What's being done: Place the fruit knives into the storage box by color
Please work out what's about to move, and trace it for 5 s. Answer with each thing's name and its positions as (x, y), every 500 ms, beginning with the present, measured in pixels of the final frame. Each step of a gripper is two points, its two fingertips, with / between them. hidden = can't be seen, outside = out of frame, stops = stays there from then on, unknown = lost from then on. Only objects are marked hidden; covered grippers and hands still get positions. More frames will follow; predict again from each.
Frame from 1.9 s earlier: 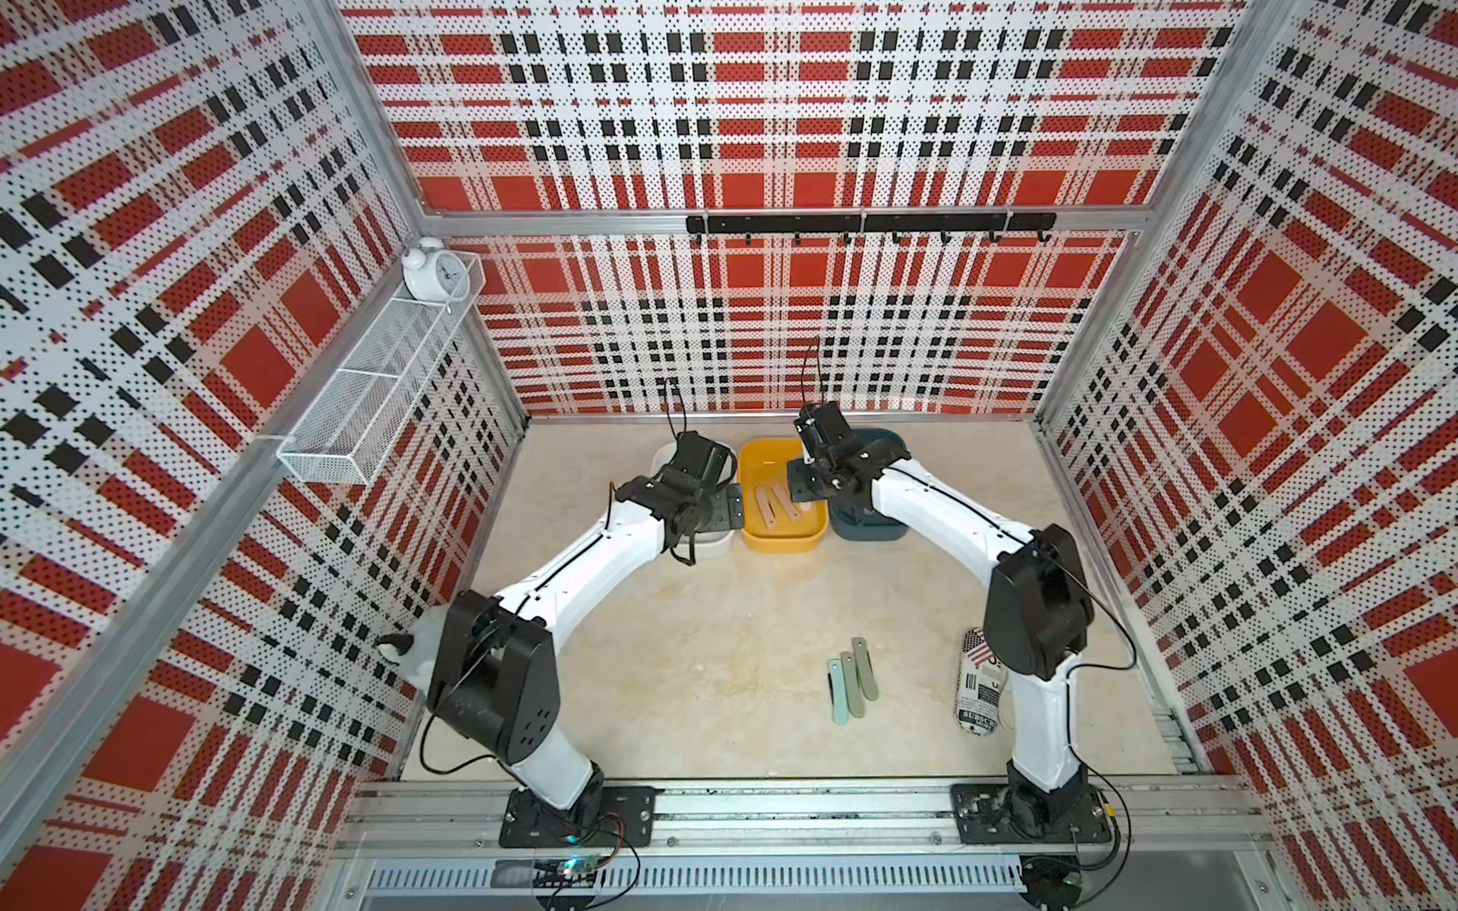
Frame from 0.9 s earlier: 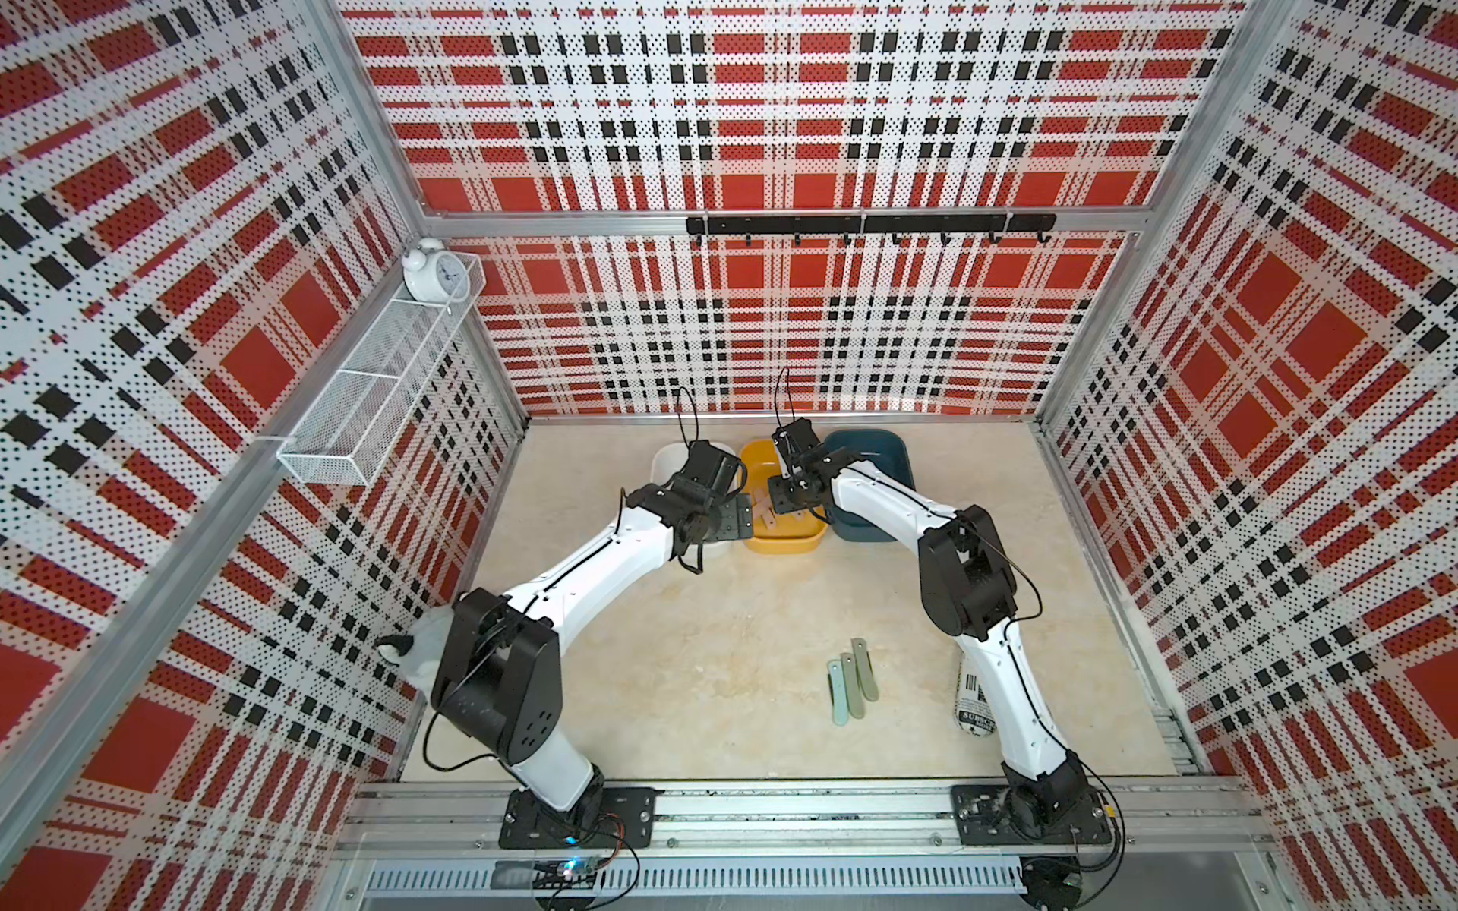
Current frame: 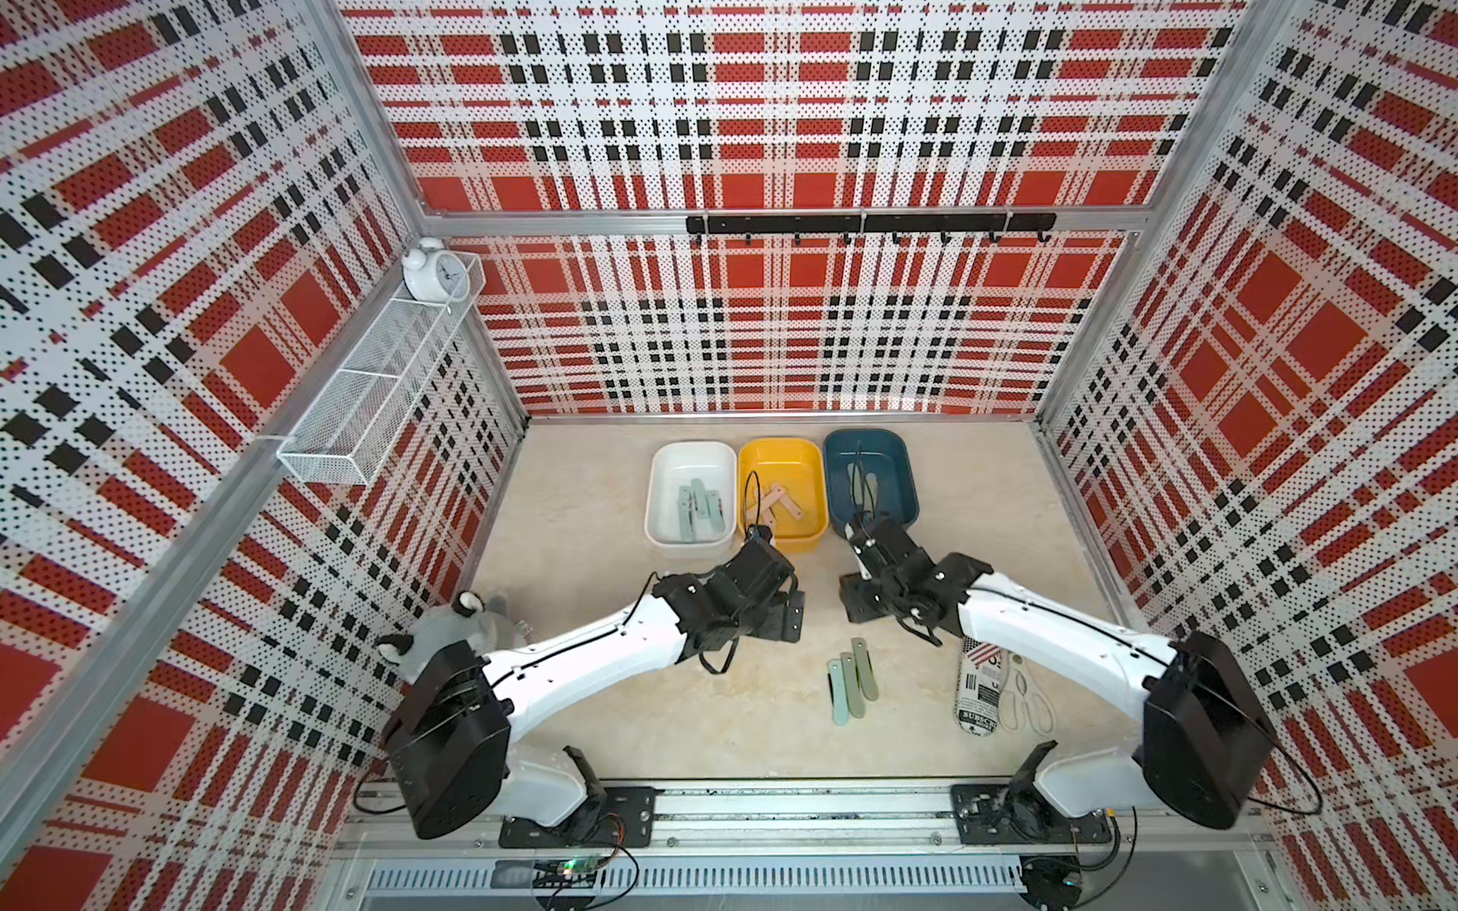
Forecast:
olive green fruit knife: (866, 667) hidden hidden hidden hidden hidden hidden hidden (848, 496) stops
robot's left gripper: (742, 601)/(798, 611) (751, 643)/(806, 654) (752, 646)/(808, 657) (753, 639)/(808, 651) (751, 637)/(806, 648) (750, 631)/(805, 642) (758, 609)/(814, 618) (748, 602)/(804, 608) (747, 598)/(803, 604) (746, 598)/(802, 604) (767, 638)/(822, 658)
robot's right gripper: (842, 594)/(870, 588) (879, 701)/(910, 696) (868, 705)/(901, 700) (855, 696)/(892, 691) (857, 669)/(886, 668) (865, 659)/(877, 659) (873, 592)/(886, 593) (865, 504)/(876, 504) (839, 492)/(849, 492) (842, 478)/(857, 480) (843, 495)/(891, 498)

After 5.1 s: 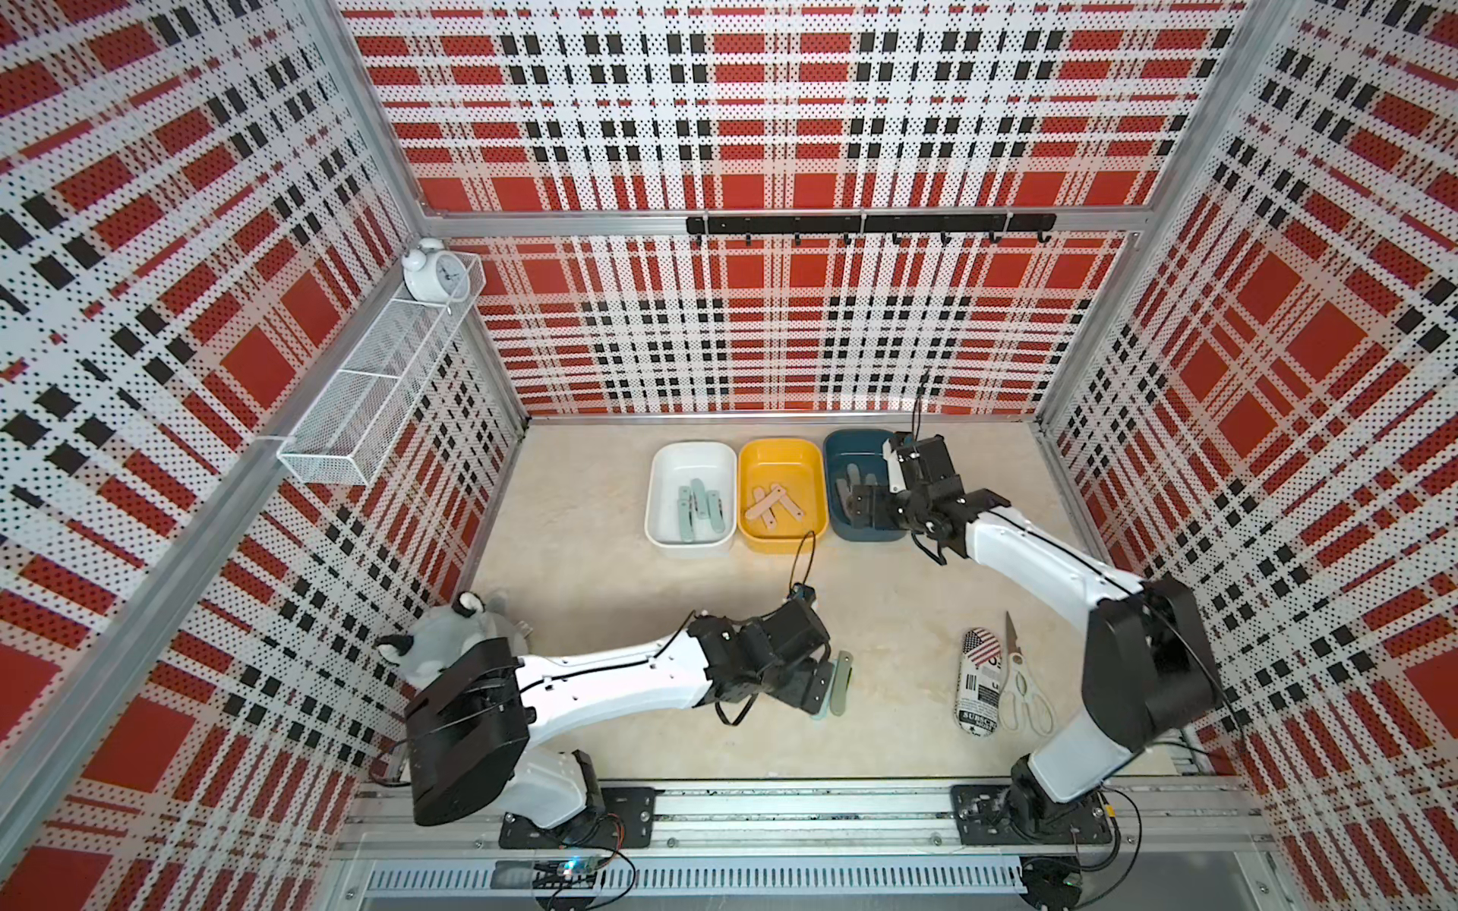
robot's left gripper: (770, 655)/(823, 681) (781, 715)/(829, 758) (774, 680)/(819, 706) (801, 670)/(829, 686) (805, 672)/(817, 678) (785, 656)/(797, 661) (737, 535)/(750, 536) (699, 496)/(710, 496) (696, 516)/(708, 516) (676, 498)/(724, 494) (686, 577)/(743, 577)
robot's right gripper: (849, 503)/(899, 505) (874, 578)/(927, 578) (880, 598)/(933, 599) (881, 605)/(934, 606) (883, 602)/(937, 603) (882, 598)/(936, 598) (871, 598)/(925, 596) (870, 589)/(926, 586) (874, 599)/(929, 596) (853, 633)/(908, 630) (826, 693)/(873, 691)

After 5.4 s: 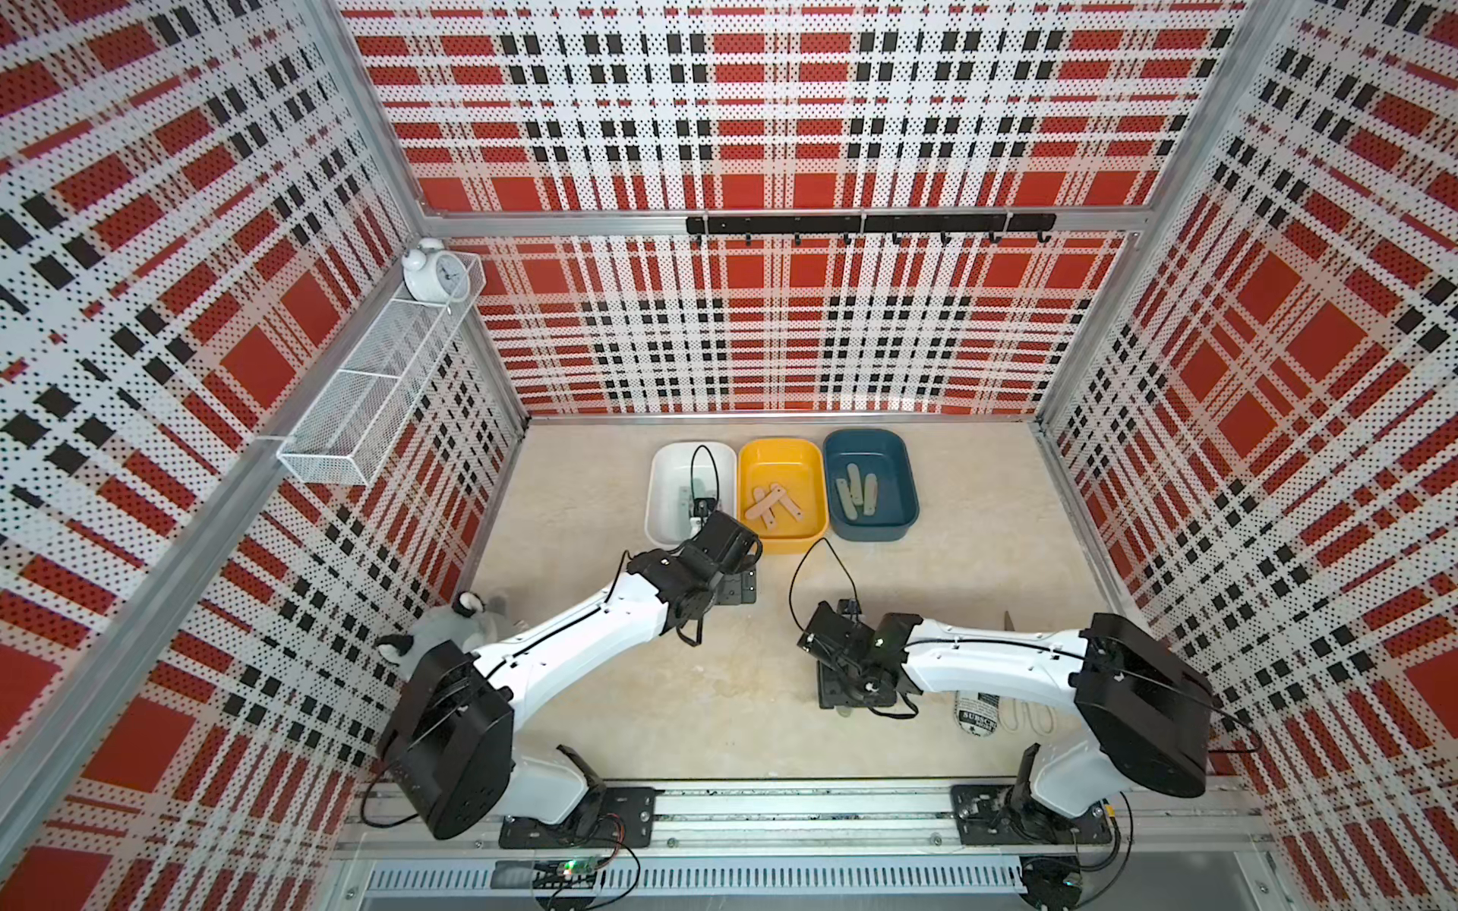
olive green fruit knife: (845, 683) (845, 683) (849, 680) hidden hidden hidden (889, 496) stops
robot's left gripper: (686, 574)/(743, 573) (687, 576)/(744, 576) (690, 574)/(747, 574) (701, 559)/(758, 559) (708, 548)/(765, 548) (710, 537)/(767, 537) (711, 535)/(768, 536) (708, 522)/(765, 521) (697, 514)/(753, 512) (643, 501)/(702, 492) (595, 525)/(655, 517)
robot's right gripper: (825, 690)/(861, 690) (832, 686)/(861, 686) (841, 679)/(855, 680) (852, 658)/(865, 659) (880, 514)/(892, 515) (873, 479)/(885, 479) (883, 483)/(894, 482) (879, 484)/(894, 484) (874, 486)/(904, 485) (888, 465)/(943, 466) (942, 512)/(1004, 515)

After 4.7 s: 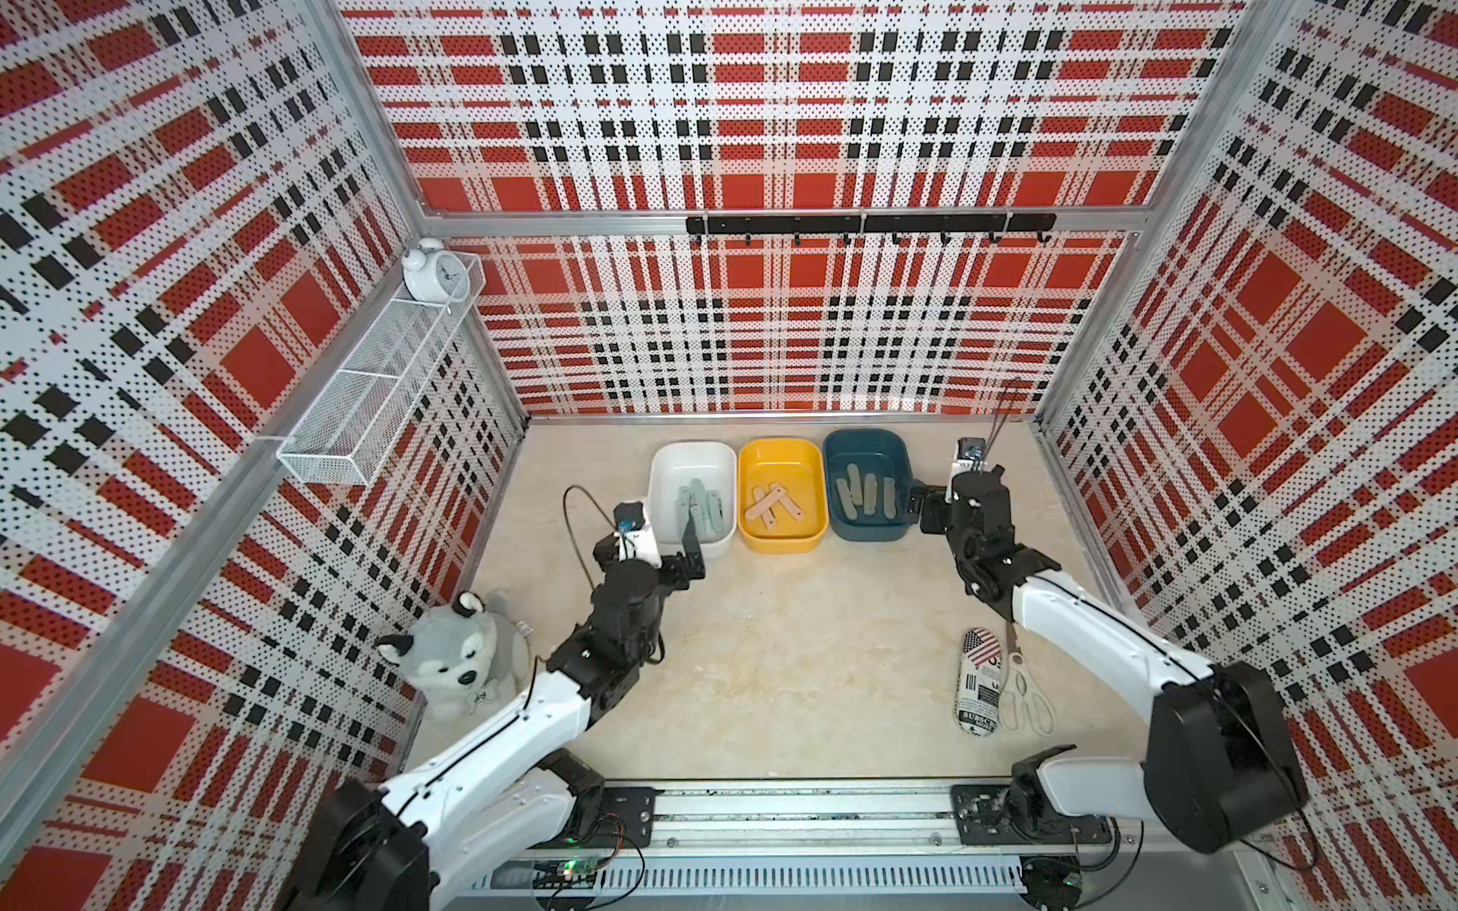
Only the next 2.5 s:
robot's left gripper: (628, 524)/(689, 520) (575, 532)/(633, 521) (553, 548)/(608, 535) (562, 532)/(617, 522) stops
robot's right gripper: (917, 481)/(976, 487) (954, 534)/(1017, 537) (961, 528)/(1021, 533) (963, 519)/(1018, 525) (962, 525)/(1018, 531) (948, 526)/(1002, 525)

